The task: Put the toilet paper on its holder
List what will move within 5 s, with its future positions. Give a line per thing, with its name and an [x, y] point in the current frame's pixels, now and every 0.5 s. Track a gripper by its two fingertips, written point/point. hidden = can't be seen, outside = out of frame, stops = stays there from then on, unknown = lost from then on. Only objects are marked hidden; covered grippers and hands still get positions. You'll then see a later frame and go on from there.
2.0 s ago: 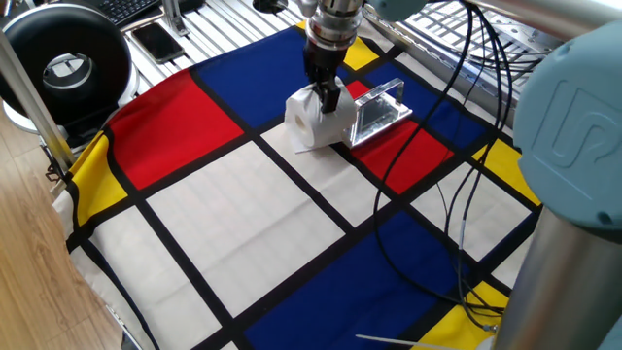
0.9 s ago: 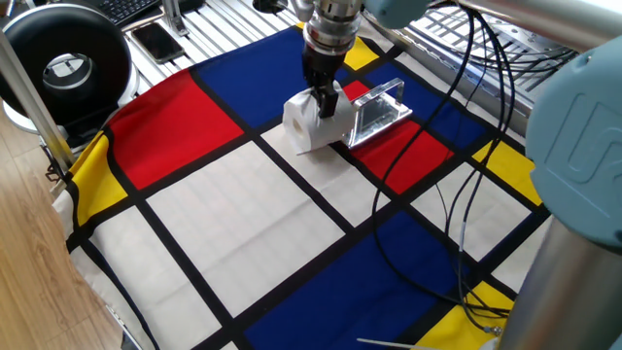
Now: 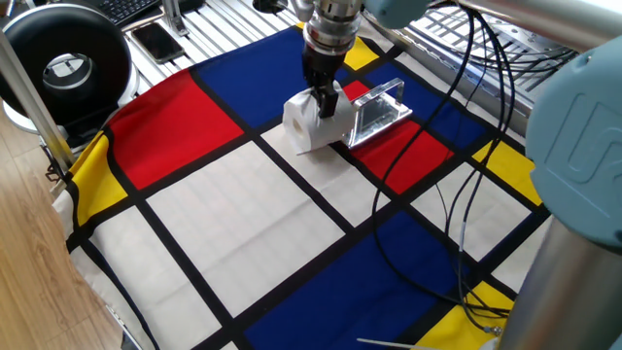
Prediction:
white toilet paper roll: [319, 118] [319, 118] [322, 117] [337, 113] [352, 109] [352, 109] [356, 108] [377, 102] stops
black robot gripper: [313, 104]/[326, 116] [313, 104]/[326, 116] [316, 103]/[329, 115] [332, 99]/[345, 111] [348, 95]/[362, 107] [348, 95]/[362, 107] [352, 94]/[366, 106] [372, 88]/[388, 99] stops

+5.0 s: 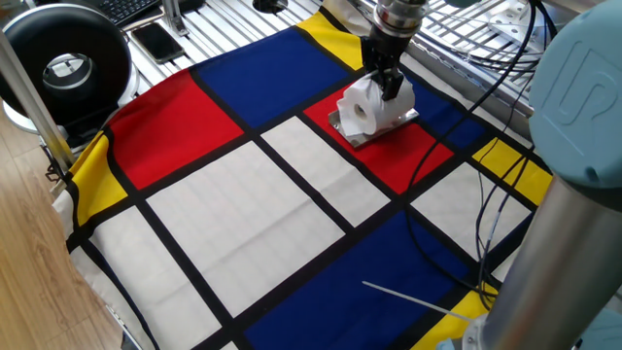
black robot gripper: [372, 87]/[388, 98] [368, 68]/[403, 93] [366, 66]/[404, 90] [365, 66]/[404, 89] [365, 66]/[404, 89] [361, 61]/[398, 82] [361, 56]/[396, 73] [361, 55]/[396, 72] [361, 55]/[396, 72] [373, 47]/[387, 54] [377, 43]/[386, 50]

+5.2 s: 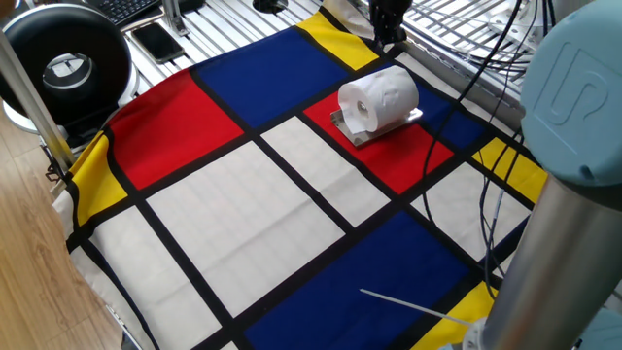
black robot gripper: [379, 41]/[386, 48] [379, 41]/[386, 48] [379, 41]/[386, 48] [372, 49]/[366, 57] [367, 54]/[354, 62] [367, 54]/[354, 62] [349, 63]/[341, 71] [318, 76]/[318, 86] [309, 82]/[311, 92] [301, 88]/[304, 98] [301, 88]/[304, 98]

